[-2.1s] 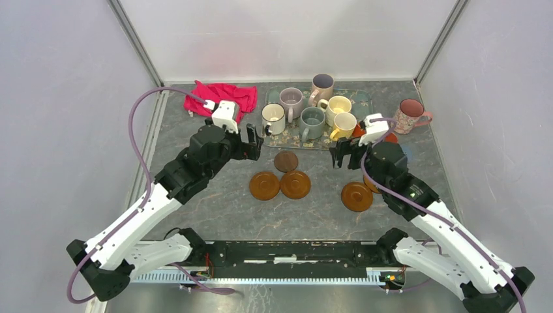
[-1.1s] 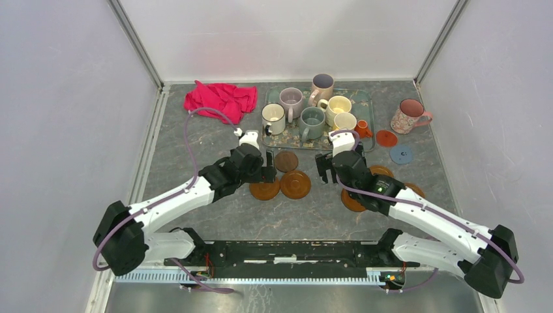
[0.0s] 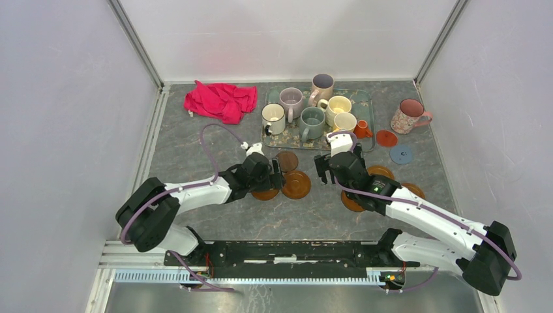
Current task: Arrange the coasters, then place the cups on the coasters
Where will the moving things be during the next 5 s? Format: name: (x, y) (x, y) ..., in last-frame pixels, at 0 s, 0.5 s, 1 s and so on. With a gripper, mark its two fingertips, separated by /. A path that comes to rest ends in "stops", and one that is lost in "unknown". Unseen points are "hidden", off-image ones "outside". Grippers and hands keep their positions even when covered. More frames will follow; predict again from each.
brown wooden coaster: (264, 185) (234, 176) (206, 157) (196, 155) (185, 154) stops
small dark brown coaster: (286, 161) (286, 161) (286, 161) (286, 161) (286, 161) (286, 161) (286, 161) (285, 161) (284, 162) (272, 166) (260, 171)
robot's left gripper: (263, 184)/(284, 181) (228, 173)/(246, 162) (200, 157)/(213, 140) (183, 153)/(194, 135) (188, 148)/(203, 132) (237, 147)/(257, 138) (273, 157)/(294, 154) (281, 157)/(302, 155) (278, 159)/(299, 156) (251, 170)/(272, 163) (222, 171)/(241, 160)

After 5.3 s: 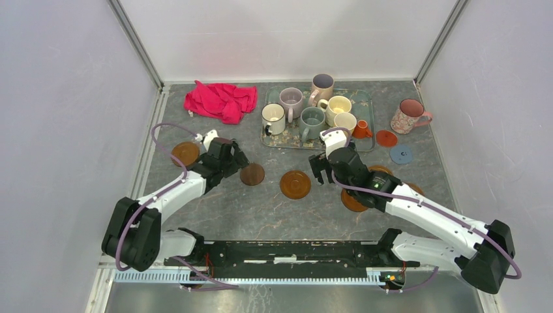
small dark brown coaster: (252, 174) (250, 174) (237, 178) (220, 183) (216, 181) hidden hidden hidden hidden (215, 180) (215, 180)
brown wooden coaster: (296, 184) (296, 184) (296, 184) (296, 184) (296, 184) (296, 184) (296, 184) (296, 184) (293, 186) (274, 196) (249, 209)
robot's left gripper: (227, 170)/(246, 159) (247, 172)/(268, 165) (228, 177)/(248, 167) (210, 180)/(229, 167) (208, 175)/(226, 161) (213, 172)/(231, 159) (250, 168)/(272, 162) (288, 178)/(311, 179) (296, 184)/(319, 187) (275, 197)/(298, 200) (247, 211)/(270, 212)
robot's right gripper: (315, 169)/(339, 158) (315, 169)/(339, 158) (315, 170)/(339, 158) (314, 171)/(338, 159) (315, 171)/(338, 159) (316, 170)/(339, 159) (320, 166)/(344, 156) (324, 163)/(350, 154) (324, 163)/(349, 154) (321, 165)/(346, 155) (315, 167)/(339, 157)

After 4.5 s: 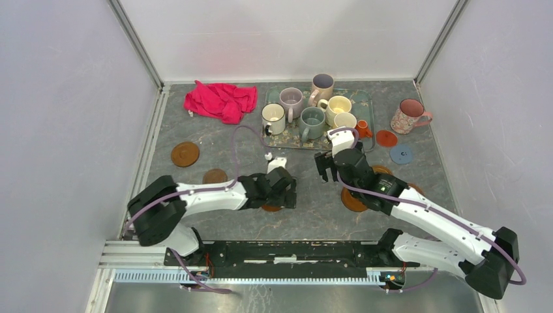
brown wooden coaster: (272, 197) (247, 210) stops
brown wooden coaster: (357, 196) (357, 196) (357, 196) (357, 196) (357, 196) (357, 196) (356, 197) (351, 200) (334, 208) (317, 214) (311, 214)
robot's left gripper: (272, 198)/(295, 202) (246, 211)/(270, 212) (245, 212)/(268, 212) (246, 211)/(270, 212) (254, 195)/(278, 196) (248, 171)/(271, 171) (243, 161)/(266, 161) stops
robot's right gripper: (320, 165)/(346, 155) (315, 167)/(339, 157) (314, 167)/(338, 157) (317, 165)/(342, 156) (330, 170)/(356, 165) (337, 187)/(361, 187) (331, 196)/(354, 196) (324, 200)/(346, 197) (306, 217)/(326, 209) (286, 226)/(305, 214) (276, 223)/(294, 210)

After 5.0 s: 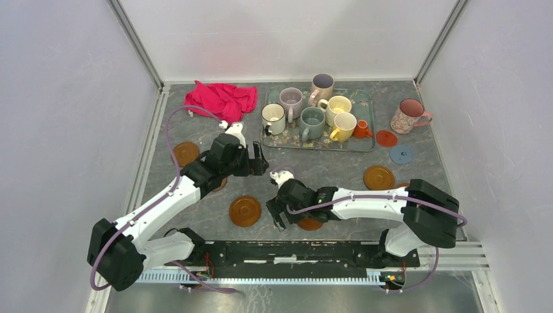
cream mug: (337, 110) (337, 110) (337, 110) (337, 110) (337, 110) (337, 110) (337, 110) (337, 110) (337, 110) (337, 109) (333, 99)
small orange cup: (362, 130) (362, 130) (362, 130) (362, 130) (362, 130) (362, 130) (362, 130) (362, 130) (362, 130) (362, 129) (358, 116)
robot's right gripper: (275, 223)/(294, 210) (285, 224)/(304, 211) (284, 228)/(303, 215) (277, 227)/(295, 214) (277, 224)/(296, 210) (303, 195)/(326, 187) (340, 174)/(364, 175) (345, 170)/(369, 173) (340, 160)/(363, 162) (335, 154)/(357, 155) (330, 142)/(352, 143)

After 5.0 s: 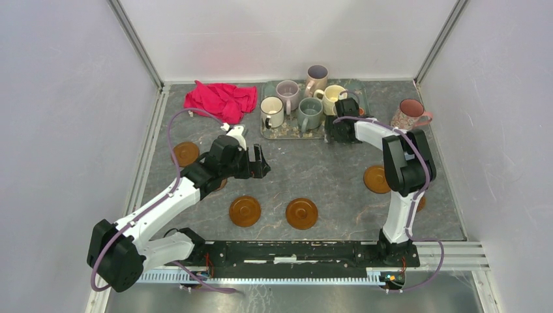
brown wooden coaster: (378, 179) (378, 179) (378, 179) (378, 179) (374, 179) (363, 180) (352, 181) (344, 182) stops
robot's right gripper: (330, 141)/(351, 141) (327, 132)/(348, 133) (341, 144)/(365, 146) (352, 168)/(376, 172) (352, 174)/(375, 179) (334, 176)/(357, 178) (318, 180)/(340, 181) (316, 181)/(338, 181) (329, 162)/(353, 165) (352, 135)/(374, 141) (375, 126)/(396, 135)

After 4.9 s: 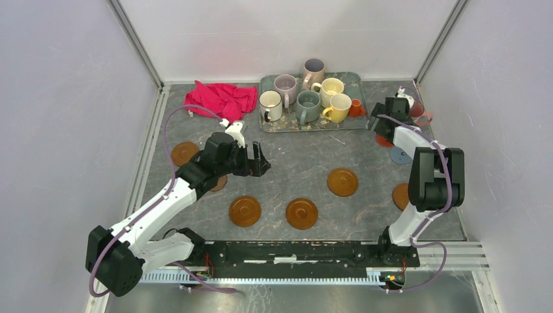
brown wooden coaster: (409, 198) (409, 198) (409, 198) (409, 198) (409, 198) (409, 198) (407, 197) (399, 189) (385, 175) (372, 162) (369, 160)
robot's right gripper: (372, 126)/(393, 135) (380, 122)/(402, 129) (379, 120)/(400, 125) (378, 122)/(400, 128) (382, 150)/(404, 160) (384, 179)/(405, 194) (385, 181)/(405, 195) (381, 176)/(402, 188) (358, 162)/(379, 170) (346, 150)/(366, 157) (345, 149)/(365, 155)

